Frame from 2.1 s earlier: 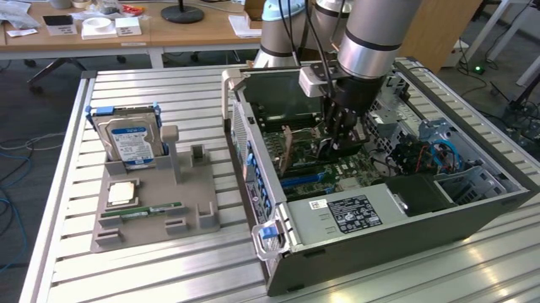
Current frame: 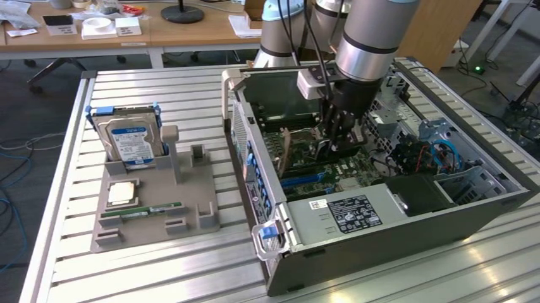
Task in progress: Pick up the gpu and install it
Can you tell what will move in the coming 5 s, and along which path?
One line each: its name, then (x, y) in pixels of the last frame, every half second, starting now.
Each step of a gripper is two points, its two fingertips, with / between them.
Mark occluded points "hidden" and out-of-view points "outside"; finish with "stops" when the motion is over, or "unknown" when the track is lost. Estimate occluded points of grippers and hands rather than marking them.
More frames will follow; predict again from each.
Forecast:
graphics card with metal bracket: (321, 157) (320, 158) (320, 158) (320, 159) (319, 160) (318, 161) (317, 162) (316, 164) (314, 166) stops
gripper: (326, 148)/(329, 155) (325, 149)/(329, 155) (325, 149)/(329, 156) (325, 150)/(329, 156) (325, 150)/(329, 156) (324, 151)/(328, 157) (323, 152)/(326, 159) (321, 155)/(325, 161) (320, 156)/(324, 163) stops

